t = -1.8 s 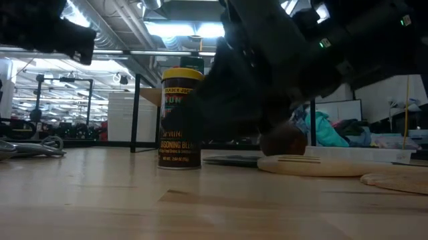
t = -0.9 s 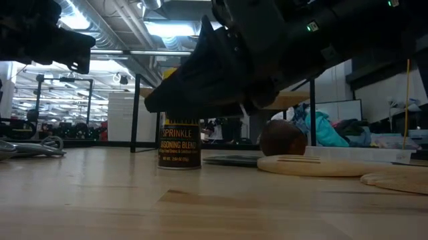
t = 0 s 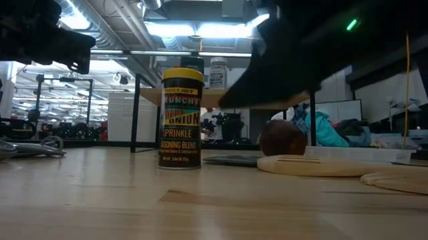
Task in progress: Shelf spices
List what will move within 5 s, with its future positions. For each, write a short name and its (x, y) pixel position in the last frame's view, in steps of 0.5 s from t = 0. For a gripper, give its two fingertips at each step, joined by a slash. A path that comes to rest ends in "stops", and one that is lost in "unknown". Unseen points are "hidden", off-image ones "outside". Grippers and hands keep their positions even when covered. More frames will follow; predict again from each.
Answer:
yellow-lidded seasoning can: (181, 119) (181, 119) (176, 118) (170, 118) (162, 115) (164, 93) (203, 25) (234, 19) (233, 41) (238, 54) (241, 64)
robot's right gripper: (223, 103)/(238, 100) (207, 105)/(217, 114) (184, 92)/(194, 105) (171, 108)/(183, 120) (159, 111)/(172, 122) (159, 100)/(167, 109) (203, 14)/(208, 24) (234, 16)/(238, 20) (235, 41)/(236, 45) (243, 61)/(243, 65) (243, 62)/(244, 67)

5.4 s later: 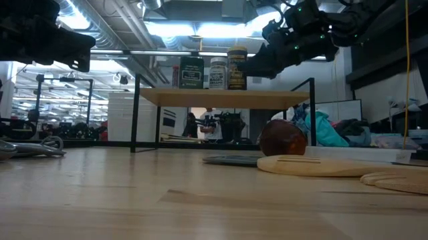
robot's right gripper: (239, 72)/(240, 77) (238, 70)/(239, 74) (238, 70)/(239, 74) (237, 70)/(239, 74) (237, 70)/(239, 75) (236, 64)/(239, 75) (240, 44)/(240, 60) (259, 42)/(260, 57) (293, 32)/(287, 49) (318, 39)/(309, 55) (330, 54)/(319, 68)

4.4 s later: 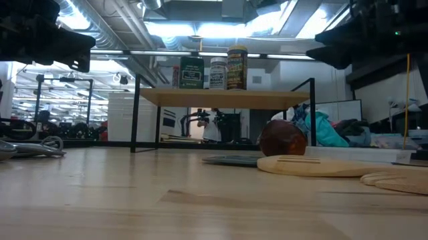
robot's right gripper: (314, 38)/(306, 54) (328, 50)/(318, 64) (329, 78)/(324, 87) (329, 72)/(326, 81) (338, 62)/(327, 74) (335, 67)/(330, 71) stops

